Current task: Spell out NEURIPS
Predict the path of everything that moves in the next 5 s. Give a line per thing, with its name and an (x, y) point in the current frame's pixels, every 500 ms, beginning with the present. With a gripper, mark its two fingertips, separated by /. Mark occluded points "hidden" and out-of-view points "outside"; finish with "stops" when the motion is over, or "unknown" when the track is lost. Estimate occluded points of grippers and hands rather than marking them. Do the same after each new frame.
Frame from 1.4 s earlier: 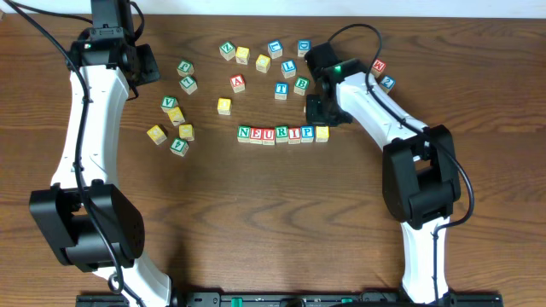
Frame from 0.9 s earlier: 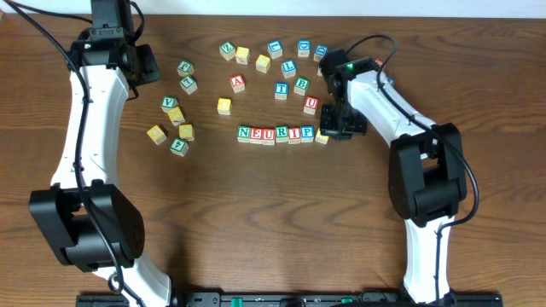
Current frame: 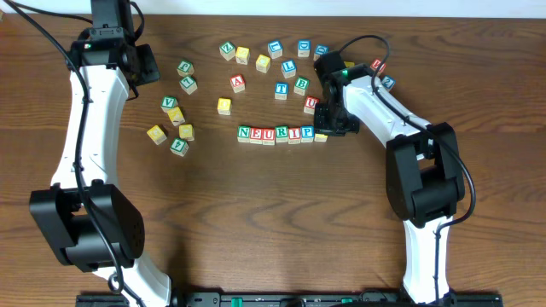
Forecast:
yellow S block: (321, 134) (317, 134) (312, 134) stops
robot's right gripper: (330, 133)/(330, 133) (321, 133)/(322, 133) (318, 123)/(321, 123) (287, 83)/(289, 83) (272, 102)/(272, 102) (269, 118)/(269, 118) (269, 121)/(269, 121) (270, 123)/(270, 123) (269, 121)/(269, 121) (299, 109)/(300, 109) (314, 106)/(315, 106)

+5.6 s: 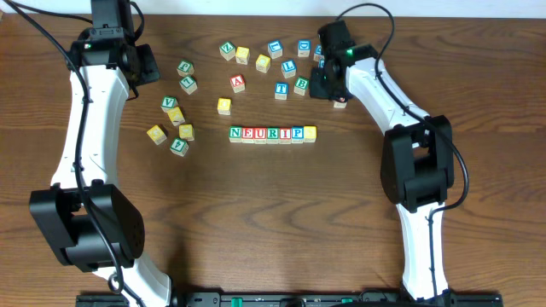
yellow letter block: (224, 107) (224, 107) hidden hidden (228, 96) stops
robot's left gripper: (129, 71)/(148, 67) (129, 71)/(148, 67) (129, 71)/(148, 67) (129, 71)/(148, 67) (129, 71)/(148, 67) (129, 71)/(148, 67) (129, 71)/(148, 67) (162, 88)/(163, 88) (190, 118)/(192, 117) (196, 130)/(197, 130) (196, 124)/(197, 123)
robot's right gripper: (320, 91)/(321, 91) (275, 87)/(278, 86) (224, 97)/(226, 97) (217, 112)/(220, 112) (222, 107)/(225, 107) (238, 88)/(243, 87) (268, 57)/(284, 55) (343, 46)/(360, 48) (345, 45)/(365, 48) stops

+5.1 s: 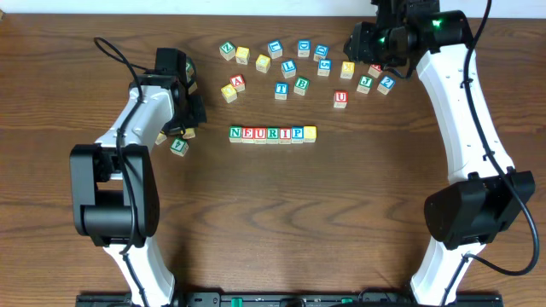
yellow and plain wood block: (188, 130) hidden hidden (192, 121) hidden (191, 115) stops
robot's left gripper: (196, 120)/(198, 120) (209, 110)/(210, 109) (203, 120)/(204, 120) (193, 120)/(194, 120) (196, 115)/(197, 115) (189, 77)/(190, 77) (150, 57)/(196, 50) (143, 49)/(191, 42) stops
robot's right gripper: (345, 48)/(366, 51) (345, 49)/(366, 52) (347, 50)/(368, 53) (347, 51)/(368, 54) (347, 51)/(368, 54) (345, 56)/(375, 60) (373, 66)/(419, 73) (402, 86)/(456, 94) (404, 88)/(458, 95) (404, 82)/(459, 88) (407, 62)/(463, 63)

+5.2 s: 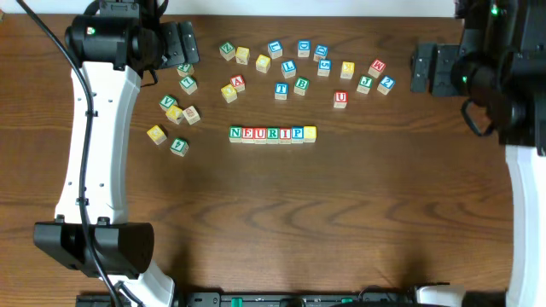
robot's left gripper: (143, 49)/(191, 42) (143, 49)/(191, 42) (143, 49)/(191, 42) (143, 50)/(191, 42) (143, 50)/(191, 42) (143, 50)/(191, 42) (143, 50)/(191, 42) (143, 50)/(191, 42) (143, 50)/(191, 42) (134, 49)/(184, 43) (117, 72)/(171, 67)
robot's right gripper: (412, 57)/(470, 56) (412, 94)/(468, 93) (404, 142)/(456, 141) (396, 169)/(444, 168) (391, 175)/(437, 173) stops

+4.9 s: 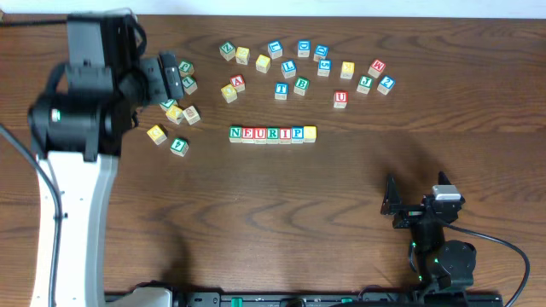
robot's left gripper: (117, 68)/(171, 62) (116, 100)/(169, 94) (121, 144)/(171, 140) (130, 170)/(179, 169) (132, 175)/(180, 174) stops

